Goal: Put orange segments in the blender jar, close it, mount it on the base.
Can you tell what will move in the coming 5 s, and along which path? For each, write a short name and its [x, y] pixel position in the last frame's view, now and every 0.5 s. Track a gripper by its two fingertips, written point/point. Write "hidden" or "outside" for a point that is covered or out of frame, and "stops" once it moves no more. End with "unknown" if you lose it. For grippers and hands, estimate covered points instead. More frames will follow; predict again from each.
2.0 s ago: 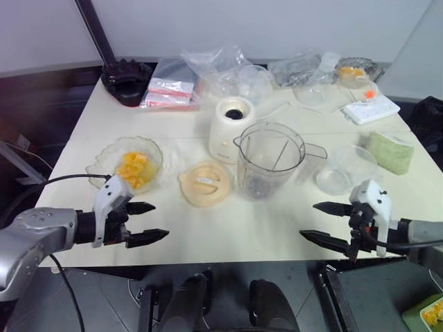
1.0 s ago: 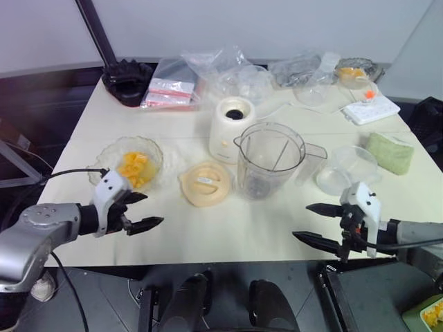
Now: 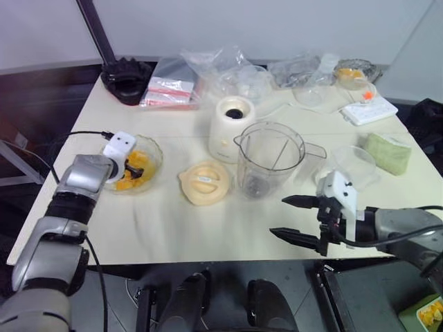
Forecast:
orange segments: [131, 170] [131, 170] [131, 170] [127, 167] [111, 145] [156, 112] [219, 100] [255, 160] [263, 188] [261, 187] [259, 187]
left gripper: [143, 172]/[133, 157] [143, 174]/[133, 159] [139, 174]/[129, 160] [126, 169]/[123, 164] [106, 147]/[104, 142] [153, 118]/[151, 111] [216, 98]/[215, 83] [265, 136]/[263, 109] [272, 142]/[264, 114] [237, 129]/[218, 103] [214, 171]/[198, 145]
right gripper: [269, 230]/[281, 201] [268, 229]/[281, 200] [269, 228]/[282, 200] [269, 228]/[282, 199] [275, 225]/[288, 197] [295, 212]/[312, 185] [312, 204]/[333, 181] [313, 208]/[338, 186] [337, 206]/[364, 192] [388, 203]/[415, 202] [368, 184]/[398, 181]

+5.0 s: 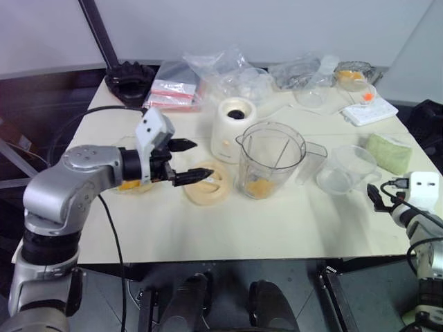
clear plastic measuring cup: [347, 169] [345, 168] [350, 170] [336, 131] [323, 92] [307, 96] [302, 99] [320, 86] [379, 145] [369, 160] [359, 169]
left gripper: [214, 171]/[198, 145] [217, 189]/[201, 163] [209, 202]/[195, 176] [205, 195]/[190, 169] [201, 187]/[186, 163] [204, 182]/[187, 160] [205, 182]/[188, 160] [206, 181]/[188, 158] [208, 183]/[190, 160] [211, 186]/[194, 162] [213, 187]/[197, 163]
right gripper: [368, 184]/[398, 181] [361, 178]/[389, 173] [363, 178]/[374, 173] [356, 135]/[366, 129] [349, 92]/[357, 85] [333, 80]/[339, 72] [324, 74]/[329, 66] [348, 84]/[356, 78] [390, 155]/[400, 151] [380, 172]/[397, 167] [371, 181]/[396, 178]

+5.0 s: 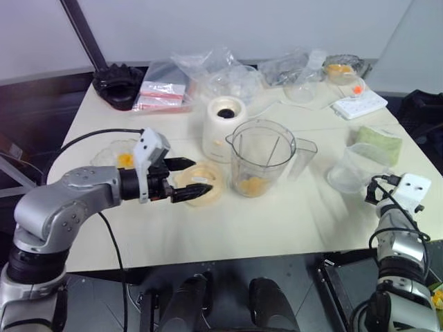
orange segments: [253, 186] [257, 188] [261, 189] [262, 190] [264, 190] [258, 189] [261, 190] stops
clear plastic measuring cup: [359, 169] [365, 172] [372, 176] [373, 177] [372, 178] [363, 175] [368, 176] [372, 178] stops
peach blender lid: [201, 183] [204, 184] [208, 184] [209, 184] [209, 183] [200, 188] [188, 169] [230, 79] [255, 108] [280, 137] [285, 147]
clear blender jar: [264, 158] [269, 159] [274, 161] [276, 161] [278, 161] [270, 161] [275, 161] [278, 161] stops
left gripper: [213, 187]/[197, 163] [212, 187]/[201, 163] [210, 192]/[206, 167] [209, 197]/[211, 173] [219, 194]/[221, 177] [210, 190]/[210, 181] [197, 170]/[196, 161] [240, 81]/[237, 64] [266, 111]/[265, 96] [292, 141]/[292, 128] [296, 150]/[296, 138]
right gripper: [371, 181]/[396, 178] [353, 202]/[382, 197] [332, 226]/[362, 217] [307, 247]/[336, 230] [278, 230]/[303, 209] [272, 223]/[298, 203] [276, 225]/[301, 206] [282, 219]/[305, 201] [287, 209]/[314, 194] [292, 199]/[323, 187] [306, 184]/[340, 177]

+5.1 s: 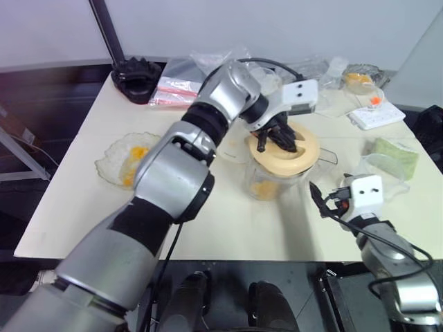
left gripper: [296, 151]/[296, 138] [296, 152]/[296, 140] [294, 151]/[293, 138] [301, 141]/[299, 124] [309, 130]/[306, 105] [313, 125]/[311, 97] [301, 140]/[302, 111] [290, 155]/[293, 125] [287, 159]/[292, 128] [284, 158]/[290, 126] [280, 156]/[286, 124]
right gripper: [309, 181]/[344, 174] [303, 174]/[332, 169] [307, 171]/[322, 168] [307, 171]/[320, 168] [307, 171]/[319, 168] [306, 172]/[318, 167] [306, 172]/[317, 168] [305, 172]/[317, 168] [304, 171]/[315, 167] stops

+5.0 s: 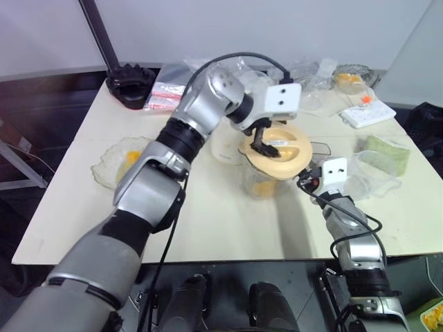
orange segments: [264, 188] [262, 187] [262, 187] [262, 187] [262, 187] [261, 188] [264, 189] [264, 190] [262, 189] [272, 173] [269, 128]
peach blender lid: [278, 151] [276, 149] [276, 149] [276, 150] [276, 151] [275, 149] [277, 149] [275, 149] [272, 149] [285, 126] [286, 62]
clear blender jar: [276, 160] [274, 160] [274, 160] [274, 160] [274, 160] [273, 159] [275, 161] [274, 161] [271, 161] [282, 143] [280, 94]
left gripper: [280, 156]/[286, 124] [296, 143]/[298, 108] [284, 156]/[284, 124] [284, 158]/[283, 139] [282, 152]/[282, 141] [282, 151]/[281, 140] [284, 150]/[281, 140] [283, 153]/[279, 139] [294, 120]/[284, 100] [270, 96]/[256, 75] [199, 142]/[185, 124]
right gripper: [302, 169]/[314, 165] [300, 169]/[312, 165] [300, 169]/[312, 165] [300, 169]/[312, 165] [299, 169]/[311, 165] [299, 169]/[310, 164] [300, 168]/[312, 164] [300, 168]/[311, 163] [298, 167]/[309, 162] [309, 149]/[320, 144] [309, 99]/[319, 94]

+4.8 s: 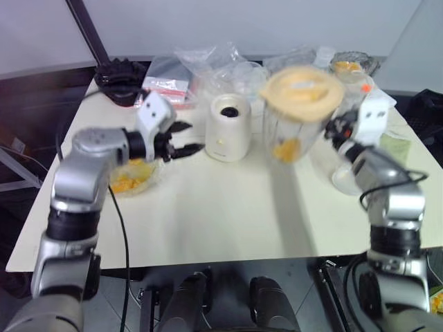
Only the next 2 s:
orange segments: [287, 150] [244, 95] [233, 91] [229, 98] [228, 104]
peach blender lid: [303, 93] [260, 15] [244, 10] [234, 23] [228, 33]
clear blender jar: [298, 118] [253, 58] [239, 53] [233, 63] [230, 71]
left gripper: [205, 145]/[192, 125] [191, 137]/[173, 123] [190, 138]/[171, 126] [193, 141]/[173, 130] [198, 145]/[179, 134]
right gripper: [327, 123]/[337, 118] [282, 62]/[293, 57] [267, 60]/[281, 53] [258, 73]/[277, 64] [253, 88]/[279, 76]

